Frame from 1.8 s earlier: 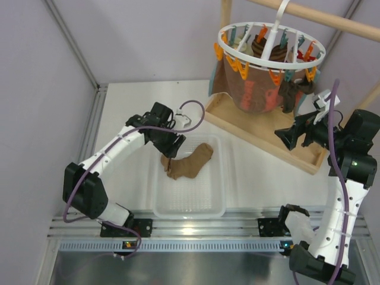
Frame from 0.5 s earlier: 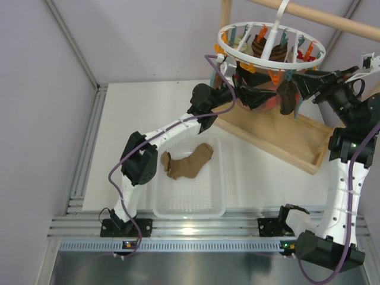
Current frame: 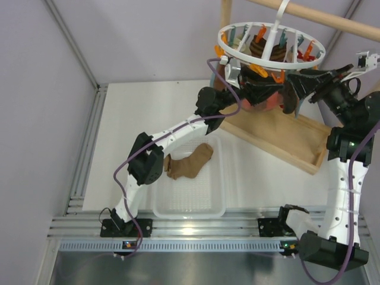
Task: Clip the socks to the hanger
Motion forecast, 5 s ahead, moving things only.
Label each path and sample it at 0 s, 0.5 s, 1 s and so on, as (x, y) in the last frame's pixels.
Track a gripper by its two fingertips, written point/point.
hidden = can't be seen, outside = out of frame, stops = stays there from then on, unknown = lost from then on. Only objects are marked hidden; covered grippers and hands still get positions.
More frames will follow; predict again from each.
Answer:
robot's left gripper: (282, 80)/(283, 84) (286, 84)/(287, 87) (286, 85)/(287, 87) (286, 86)/(287, 88) (276, 99)/(280, 112) (209, 129)/(213, 142) (197, 147)/(203, 155) (210, 141)/(213, 150) (207, 148)/(209, 157) (206, 158)/(206, 158) (205, 149)/(206, 156)
robot's right gripper: (290, 73)/(301, 69) (277, 79)/(291, 73) (276, 78)/(292, 73) (276, 77)/(283, 74) (282, 71)/(283, 71) stops

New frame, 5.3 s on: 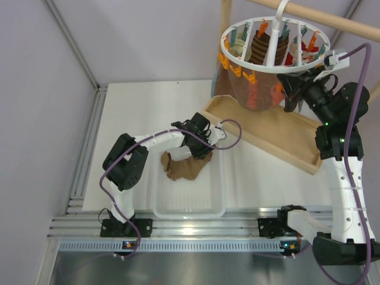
brown sock: (189, 164) (192, 158) (195, 150) (193, 157) (190, 170) (191, 173) (194, 172) (197, 179) (195, 175) (194, 173) (194, 171)
brown sock: (188, 166) (190, 160) (194, 152) (192, 157) (188, 169) (188, 169) (190, 165) (193, 167) (192, 162) (191, 160) (190, 159)
robot's left gripper: (201, 153)/(204, 158) (203, 154)/(203, 154) (203, 130)/(203, 130) (184, 175)/(184, 177) (206, 194)/(205, 195) (186, 156)/(189, 166) (190, 173)/(190, 173) (204, 174)/(206, 181) (182, 149)/(187, 154) (178, 153)/(182, 157) (180, 155)/(180, 155)

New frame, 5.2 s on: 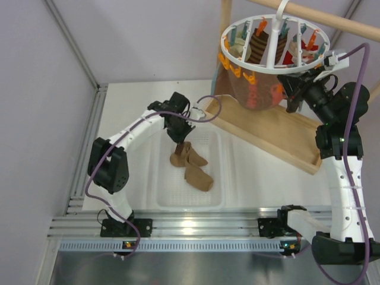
brown sock: (194, 170) (182, 159) (168, 151) (179, 163) (192, 173) (192, 173) (192, 172) (191, 172) (196, 161) (215, 140) (245, 124)
robot's left gripper: (182, 143)/(182, 143) (174, 113)/(174, 113) (157, 120)/(157, 120) (179, 143)/(179, 143) (213, 145)/(213, 146) (202, 149)/(209, 156) (205, 147)/(213, 154) (207, 154)/(208, 155) (208, 141)/(208, 141) (225, 126)/(225, 126) (252, 111)/(252, 111)

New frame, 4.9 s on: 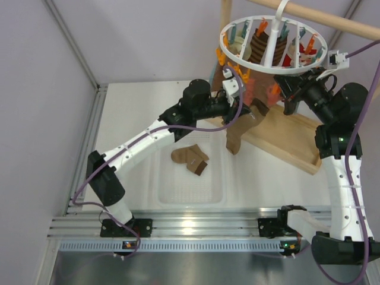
brown sock: (243, 124) (251, 121) (255, 117) (256, 115) (257, 113) (269, 110) (272, 109) (267, 112) (280, 109) (286, 108) (291, 108)
robot's left gripper: (250, 110)/(250, 110) (258, 104)/(258, 104) (262, 100)/(262, 100) (265, 98)/(265, 98) (266, 96)/(266, 96) (260, 94)/(266, 102) (234, 92)/(248, 108) (247, 79)/(258, 96) (255, 75)/(262, 87) (265, 83)/(267, 85) (268, 89)/(270, 92)
robot's right gripper: (278, 75)/(278, 75) (277, 76)/(277, 76) (277, 76)/(277, 76) (277, 76)/(278, 76) (275, 77)/(280, 76) (275, 79)/(285, 78) (287, 78)/(298, 77) (292, 75)/(303, 74) (295, 72)/(306, 72) (297, 74)/(309, 74) (296, 80)/(309, 77)

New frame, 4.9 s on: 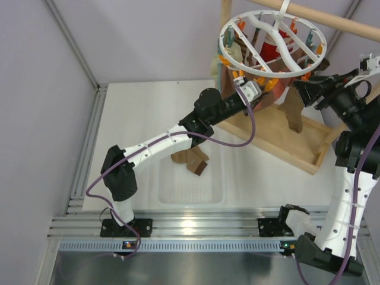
brown sock: (292, 107) (280, 113) (289, 109) (287, 109) (287, 113) (286, 110) stops
brown sock: (191, 159) (191, 159) (191, 159) (191, 159) (191, 159) (191, 159) (191, 159) (191, 159) (202, 148) (228, 125) (243, 122)
robot's left gripper: (268, 90)/(270, 92) (268, 89)/(270, 92) (269, 89)/(270, 92) (269, 90)/(270, 92) (256, 105)/(262, 121) (205, 146)/(204, 161) (202, 165)/(196, 175) (200, 168)/(197, 172) (212, 151)/(212, 151) (240, 86)/(240, 86) (256, 109)/(256, 109)
robot's right gripper: (296, 80)/(309, 76) (283, 83)/(294, 80) (269, 84)/(280, 79) (269, 81)/(272, 79) (273, 78)/(274, 78) (273, 78)/(274, 78) (273, 79)/(274, 79) (274, 79)/(274, 79) (274, 78)/(275, 78) (274, 78)/(274, 78) (274, 73)/(275, 73)

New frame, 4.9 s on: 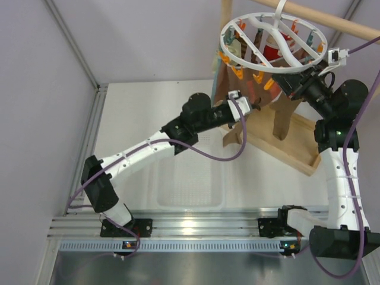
brown sock: (239, 125) (254, 111) (254, 113) (255, 113) (259, 113) (259, 112) (261, 113) (263, 107) (252, 112) (257, 110) (259, 109)
robot's left gripper: (254, 106)/(254, 106) (262, 96)/(262, 96) (262, 96)/(262, 96) (264, 92)/(264, 92) (268, 89)/(268, 89) (271, 88)/(271, 88) (267, 84)/(275, 92) (242, 97)/(260, 117) (190, 107)/(209, 115) (143, 120)/(163, 125) (130, 134)/(150, 139)
robot's right gripper: (274, 74)/(275, 74) (275, 72)/(275, 72) (275, 72)/(275, 72) (275, 72)/(275, 72) (275, 71)/(276, 71) (275, 72)/(278, 71) (272, 73)/(282, 72) (277, 82)/(296, 81) (271, 108)/(292, 101) (247, 133)/(264, 123) (247, 137)/(264, 125)

